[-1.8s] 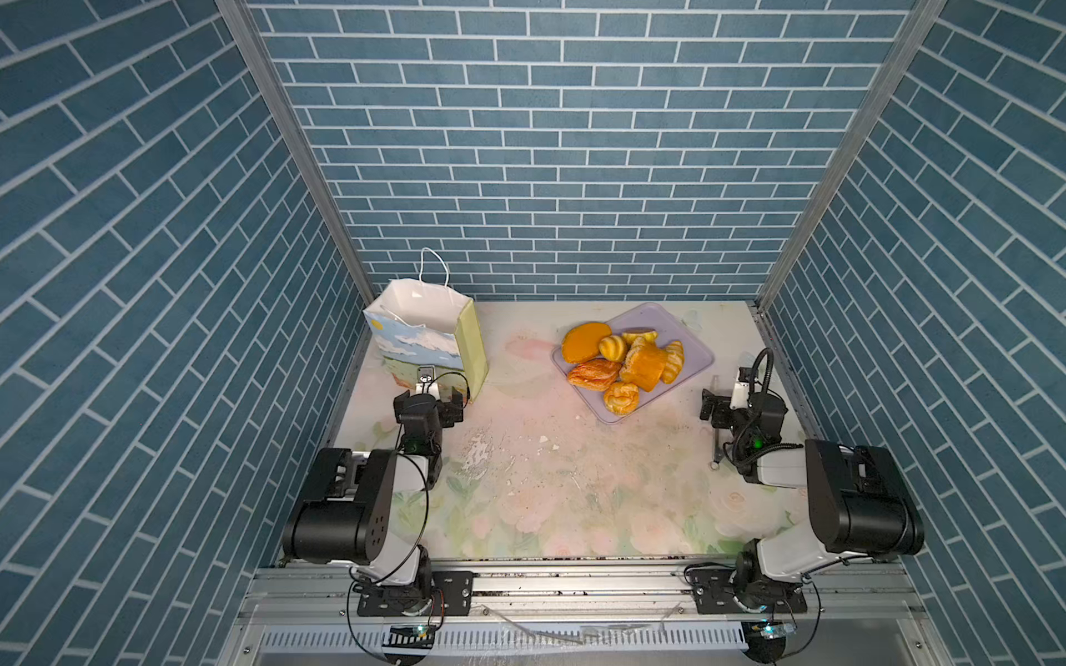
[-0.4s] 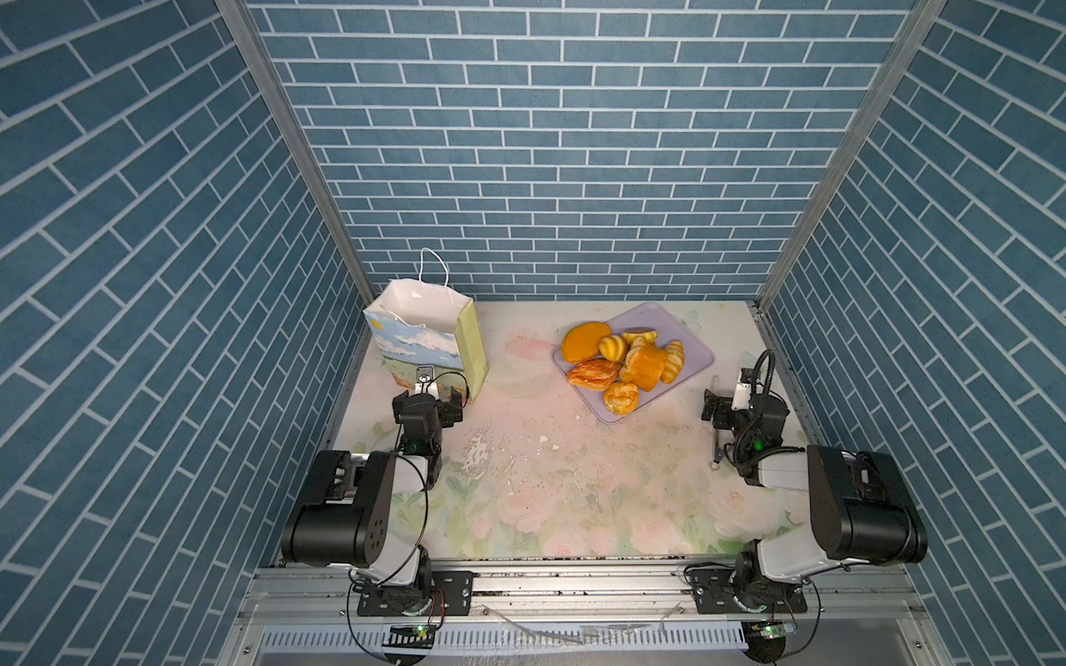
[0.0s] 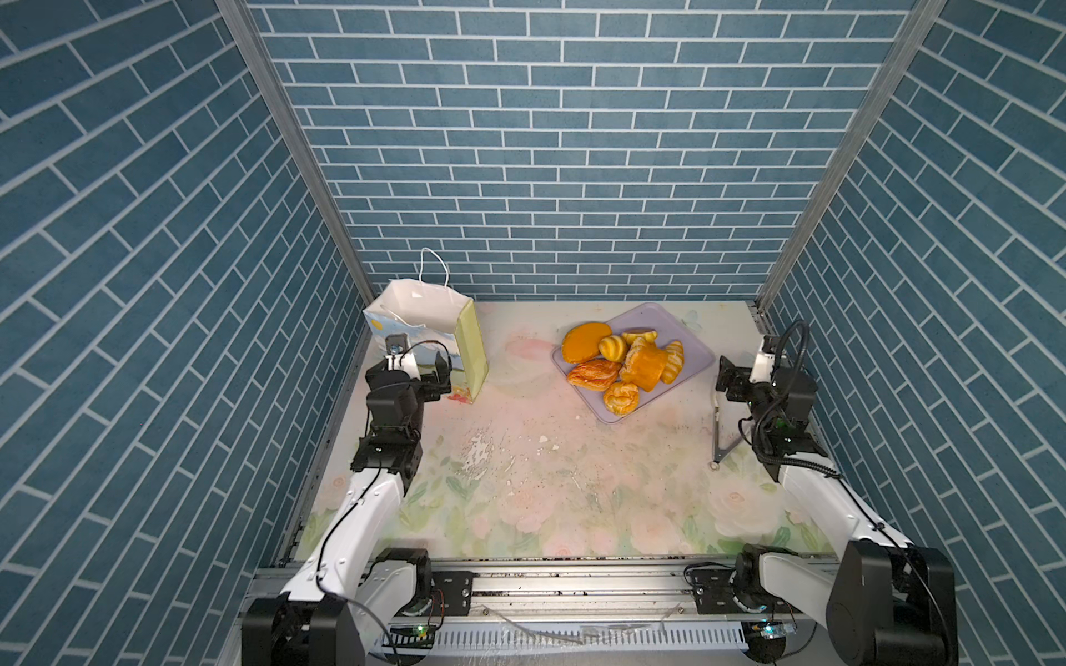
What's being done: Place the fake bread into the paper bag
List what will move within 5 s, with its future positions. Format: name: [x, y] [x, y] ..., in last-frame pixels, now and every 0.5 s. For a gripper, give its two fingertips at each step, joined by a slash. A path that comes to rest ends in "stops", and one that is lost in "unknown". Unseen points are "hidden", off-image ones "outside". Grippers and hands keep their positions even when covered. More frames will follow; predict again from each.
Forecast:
printed paper bag: [430, 340] [430, 340] [430, 340] [432, 340] [449, 348] [491, 360] [536, 372] [545, 380] stops
robot's left gripper: [391, 359]/[438, 355] [381, 319]/[427, 303] [383, 333]/[415, 316] [410, 312]/[416, 309] [443, 309]/[443, 309] [478, 309]/[478, 309] [521, 314]/[521, 314] [519, 354]/[519, 354] [487, 354]/[506, 353] [481, 337]/[506, 337] [476, 336]/[503, 337]
robot's right gripper: [721, 358]/[761, 362] [674, 332]/[708, 328] [641, 358]/[668, 352] [642, 361]/[665, 355] [645, 353]/[669, 349] [646, 350]/[671, 347] [643, 351]/[668, 348] [642, 354]/[668, 351] [640, 357]/[669, 354] [684, 379]/[723, 389] [717, 433]/[759, 454]

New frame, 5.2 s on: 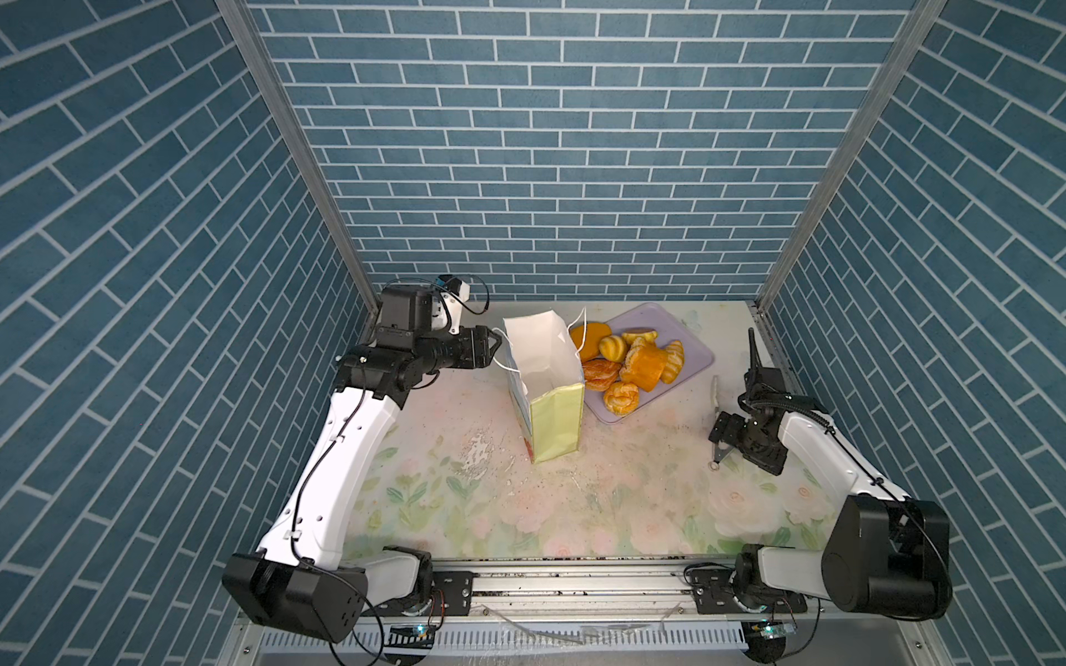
robot's right gripper: [717, 441]/[759, 464] [715, 444]/[754, 468] [713, 443]/[747, 464] [714, 439]/[742, 455] [717, 440]/[741, 448] [716, 438]/[743, 451] [715, 437]/[742, 449] [716, 437]/[739, 446] [724, 436]/[744, 444] stops

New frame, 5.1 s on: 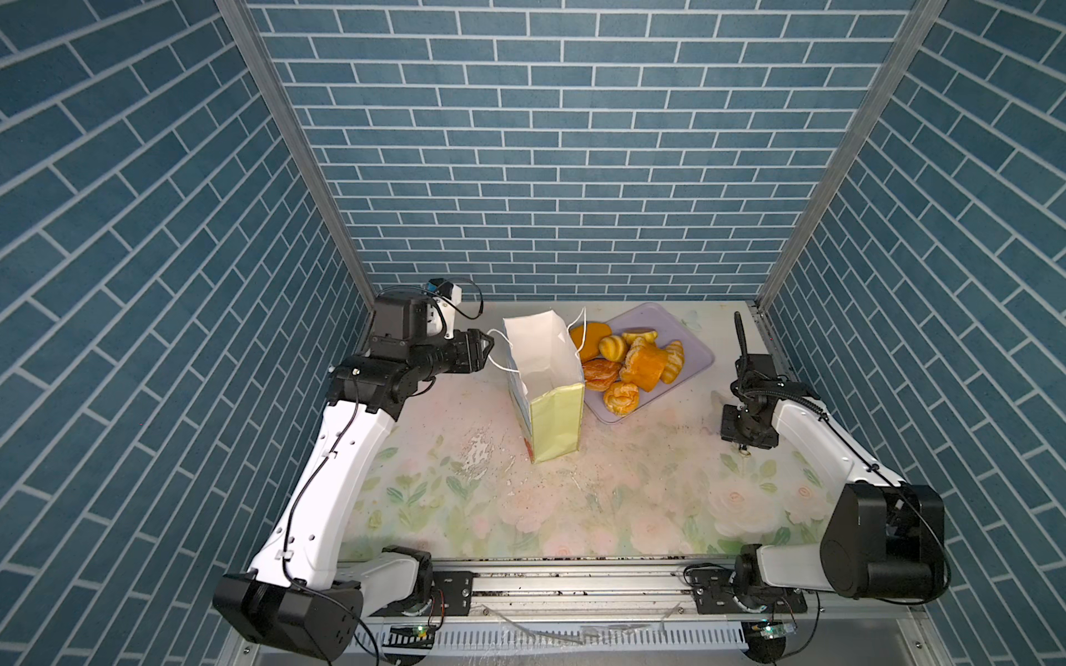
printed paper bag: [545, 385] [545, 385] [545, 385] [545, 385] [534, 384] [525, 382] stops
metal tongs with white tips: [739, 415] [744, 390] [735, 365] [681, 361] [670, 367] [660, 369] [653, 371] [655, 369] [659, 359] [669, 332] [613, 289]
square orange bread: [646, 366] [646, 366] [646, 366] [646, 366] [646, 367] [646, 369] [646, 369] [647, 364] [652, 347] [664, 314] [605, 266]
long twisted bread: [633, 358] [633, 358] [633, 358] [633, 358] [633, 358] [634, 359] [635, 359] [633, 356] [634, 342] [642, 310] [580, 264]
robot's left gripper: [468, 342]/[492, 341] [465, 341]/[490, 340] [474, 341]/[500, 341] [495, 337]/[495, 337] [475, 336]/[475, 336] [469, 340]/[476, 339] [461, 342]/[479, 340] [455, 342]/[479, 339] stops
robot's right gripper: [728, 435]/[749, 439] [739, 406]/[762, 410] [729, 375]/[752, 378] [686, 372]/[709, 371] [680, 379]/[705, 381] [657, 381]/[681, 384] [651, 382]/[668, 385] [652, 380]/[669, 383] [658, 382]/[674, 383] [674, 351]/[691, 352] [632, 302]/[648, 297]

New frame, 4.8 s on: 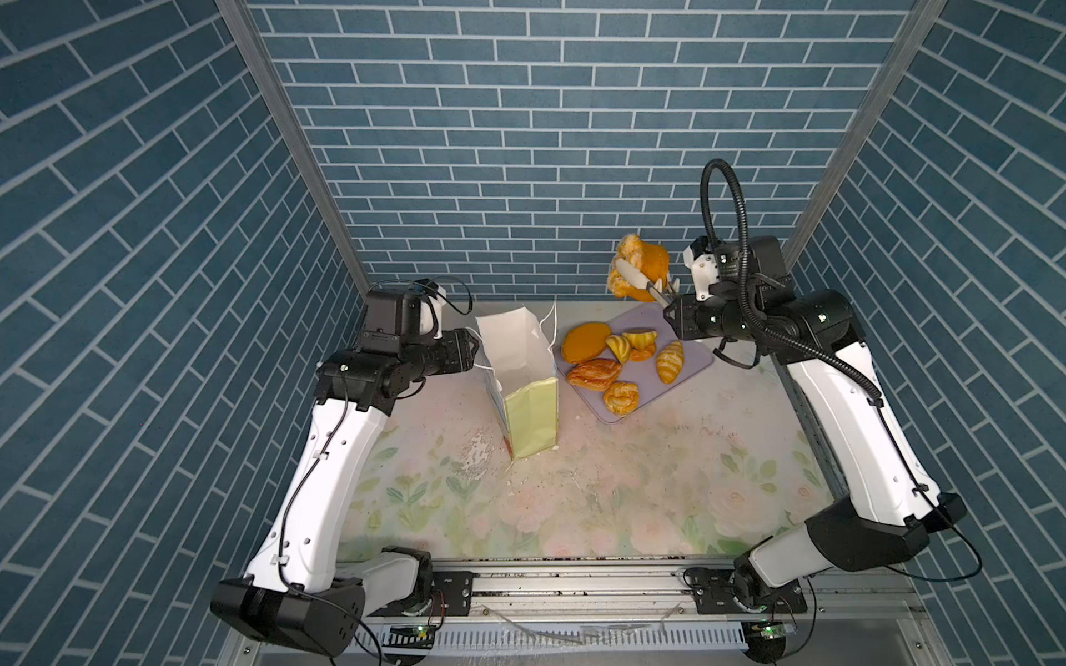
metal tongs with white tips: [655, 293] [570, 287] [554, 326] [539, 353] [533, 351] [542, 372] [547, 382] stops
square orange bread: [648, 271] [560, 263] [541, 305] [526, 347] [526, 382] [522, 385] hidden hidden hidden hidden hidden
long twisted bread: [626, 266] [532, 264] [517, 309] [507, 352] [510, 386] [507, 386] hidden hidden hidden hidden hidden
robot's left gripper: [452, 347]/[477, 344] [455, 352]/[479, 349] [467, 353]/[470, 352] stops
robot's right gripper: [665, 314]/[681, 312] [598, 310]/[612, 301] [568, 360]/[580, 348] [564, 369]/[579, 357] [561, 364]/[585, 347] [608, 312]/[637, 300] [635, 321]/[661, 314] [564, 342]/[589, 332] [547, 355]/[571, 344] [539, 355]/[555, 348] [539, 359]/[552, 353]

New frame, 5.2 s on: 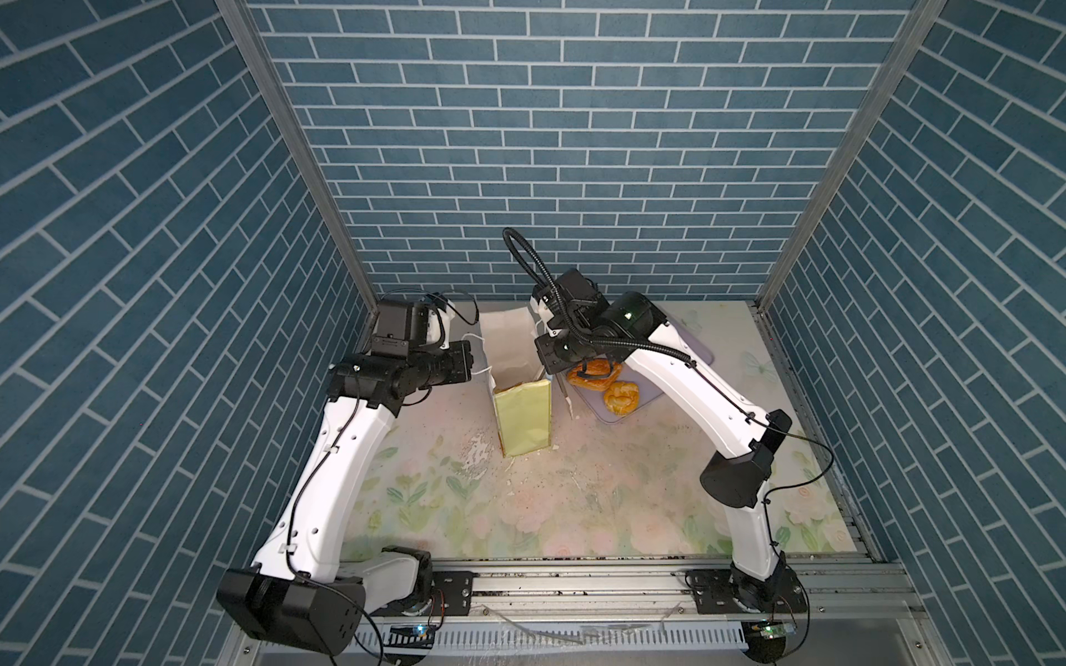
metal tongs with white tips: [548, 383] [554, 366] [587, 341] [640, 322] [640, 304] [673, 311] [716, 346] [731, 355] [741, 367] [741, 385] [729, 398]
robot's right gripper: [540, 358]/[550, 354] [545, 343]/[553, 339] [585, 306]/[594, 302] [661, 289]/[671, 286] [655, 262]/[665, 260] [691, 269]/[702, 267] [724, 314]/[734, 313] [741, 325]/[750, 325] [742, 340]/[751, 340] [721, 389]/[739, 391] [708, 407]/[727, 411]

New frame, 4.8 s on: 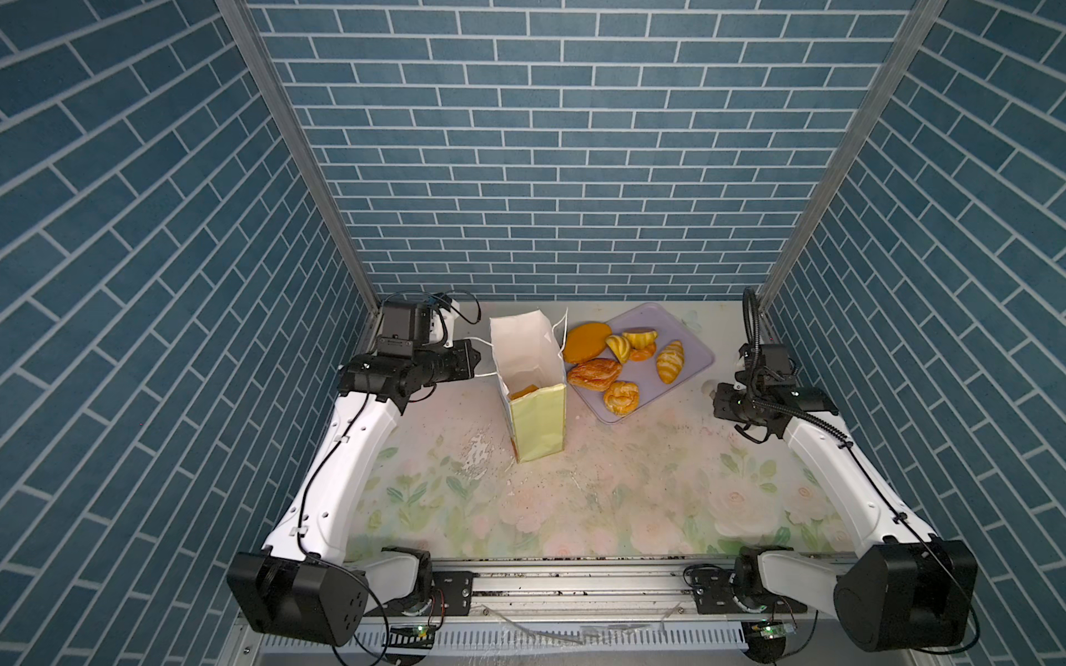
metal tongs with white tips: [735, 396] [720, 401] [710, 407] [704, 422] [702, 426] [701, 430] [701, 430] [701, 430] [702, 429] [705, 429] [713, 432]
robot's right gripper: [714, 403]/[732, 406] [697, 407]/[721, 413] [687, 425]/[721, 436] [679, 431]/[717, 446] [672, 421]/[699, 448] [676, 429]/[699, 454] [682, 419]/[710, 445] [684, 436]/[715, 464] [679, 434]/[706, 459] [686, 438]/[709, 450] [695, 447]/[731, 462]

